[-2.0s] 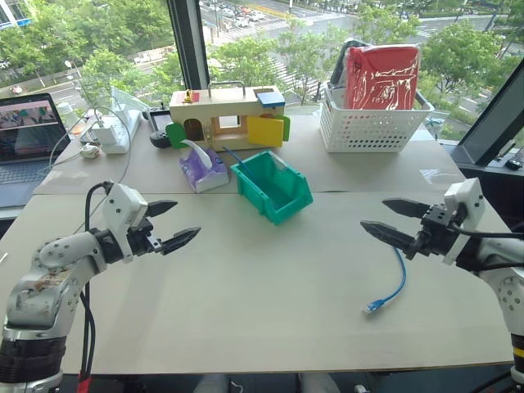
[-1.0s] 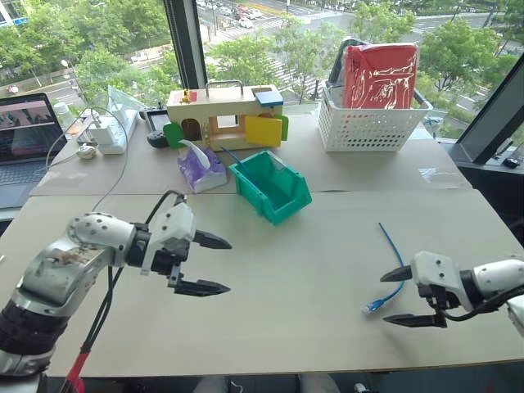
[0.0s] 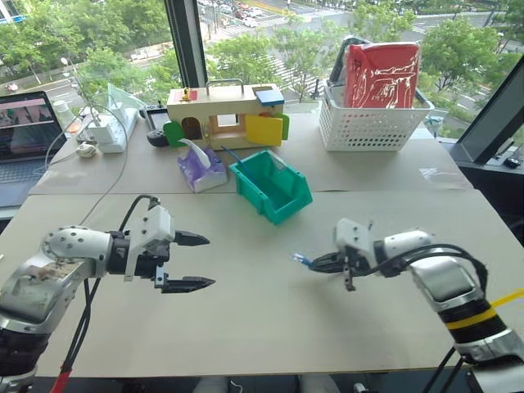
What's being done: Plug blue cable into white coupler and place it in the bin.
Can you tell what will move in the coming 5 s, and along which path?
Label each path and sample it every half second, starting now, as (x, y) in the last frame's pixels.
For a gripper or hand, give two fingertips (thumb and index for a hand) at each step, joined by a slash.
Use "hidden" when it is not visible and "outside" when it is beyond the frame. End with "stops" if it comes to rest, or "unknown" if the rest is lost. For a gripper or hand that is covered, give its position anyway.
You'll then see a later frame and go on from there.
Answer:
blue ethernet cable: (347, 257) (312, 271) (304, 273) (302, 273) (310, 260) (350, 190) (379, 117) (386, 132) (396, 138) stops
left gripper: (210, 242)/(215, 282) (236, 245)/(243, 282) (247, 253)/(250, 289) (257, 261)/(255, 290) (267, 265)/(267, 272) (312, 217)/(311, 223) (342, 157)/(343, 164) (347, 171)/(349, 177) (350, 177)/(353, 185) stops
right gripper: (309, 264)/(309, 268) (278, 280)/(277, 288) (275, 254)/(270, 279) (298, 211)/(282, 239) (324, 190)/(309, 213) (390, 121)/(387, 124) (373, 164)/(370, 168) (352, 165)/(350, 171) (348, 164)/(346, 169) (354, 164)/(353, 172) (352, 163)/(351, 170)

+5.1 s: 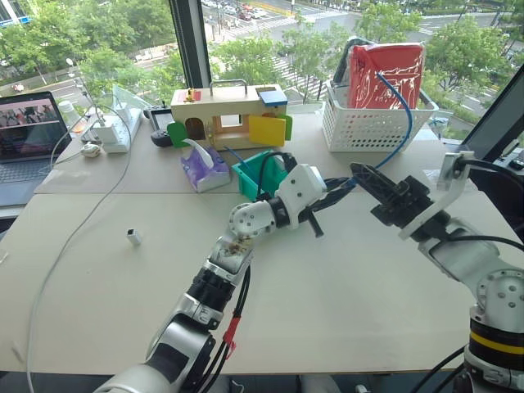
blue ethernet cable: (396, 138) (391, 146) (391, 145) (387, 124) (377, 108) (361, 117) (368, 114) (374, 116) (406, 124) stops
small white coupler: (133, 237) (133, 237) (133, 237) (133, 237) (133, 237) (130, 238) (132, 239) (184, 239) (289, 250) (280, 252) (272, 253)
left gripper: (350, 179)/(355, 185) (349, 181)/(352, 189) (349, 181)/(352, 189) (256, 164)/(269, 183) (148, 162)/(171, 191) (112, 215)/(136, 237) (138, 228)/(154, 245) (199, 233)/(204, 241) (302, 245)/(308, 255) (289, 247)/(301, 256) (276, 249)/(294, 258)
right gripper: (352, 163)/(351, 170) (346, 170)/(345, 175) (350, 174)/(350, 181) (344, 160)/(344, 167) (333, 148)/(334, 155) (322, 155)/(323, 162) (328, 153)/(329, 159) (334, 155)/(334, 161) (356, 159)/(357, 166) stops
human hand: outside outside (2, 185)/(10, 192) (5, 188)/(26, 181) (11, 192)/(37, 175) (30, 185)/(42, 174) outside outside outside outside outside

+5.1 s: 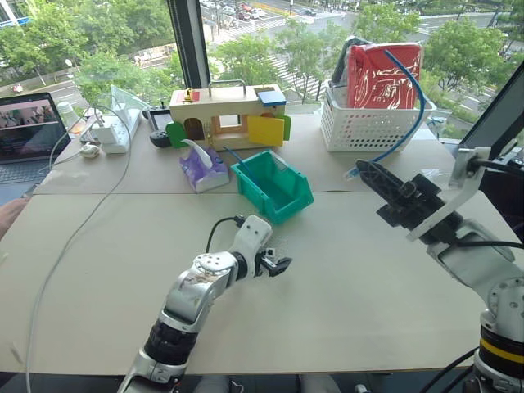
blue ethernet cable: (409, 124) (403, 124) (403, 122) (388, 137) (370, 157) (350, 186) (327, 215) (314, 224) (315, 225) (317, 227) (311, 226)
small white coupler: (270, 254) (270, 254) (270, 254) (274, 253) (278, 252) (281, 257) (285, 268) (289, 273) stops
left gripper: (273, 250)/(292, 259) (265, 238)/(279, 264) (275, 246)/(278, 278) (278, 249)/(282, 275) (280, 251)/(287, 268) (282, 256)/(290, 269) (284, 266)/(293, 278) (288, 271)/(298, 283) stops
right gripper: (357, 160)/(357, 168) (352, 161)/(353, 169) (352, 158)/(352, 165) (344, 173)/(345, 180) (335, 192)/(336, 199) (321, 219)/(323, 226) (301, 247)/(303, 253) (289, 254)/(291, 260) stops

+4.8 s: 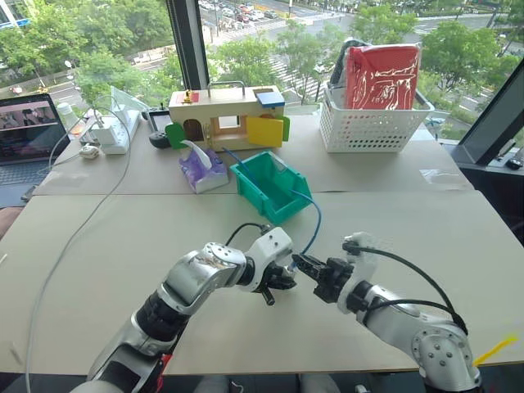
blue ethernet cable: (313, 227) (307, 225) (306, 226) (307, 230) (308, 233) (306, 232) (317, 219) (344, 167) (315, 167) (285, 166) (267, 165)
small white coupler: (288, 273) (288, 274) (289, 277) (291, 281) (292, 284) (292, 284) (298, 271) (319, 219) (305, 212) (292, 205) (282, 201)
left gripper: (287, 271)/(296, 284) (287, 272)/(295, 285) (289, 275)/(297, 288) (290, 279)/(299, 294) (290, 282)/(299, 297) (291, 279)/(300, 294) (289, 257)/(301, 276) (256, 223)/(274, 245) (237, 213)/(258, 233) (218, 202)/(242, 221) (198, 192)/(225, 211)
right gripper: (292, 255)/(294, 261) (290, 257)/(292, 263) (290, 261)/(292, 268) (291, 266)/(293, 273) (292, 269)/(293, 276) (291, 268)/(293, 275) (301, 251)/(303, 259) (326, 196)/(326, 204) (324, 166)/(315, 176) (322, 135)/(305, 148) (337, 142)/(315, 158)

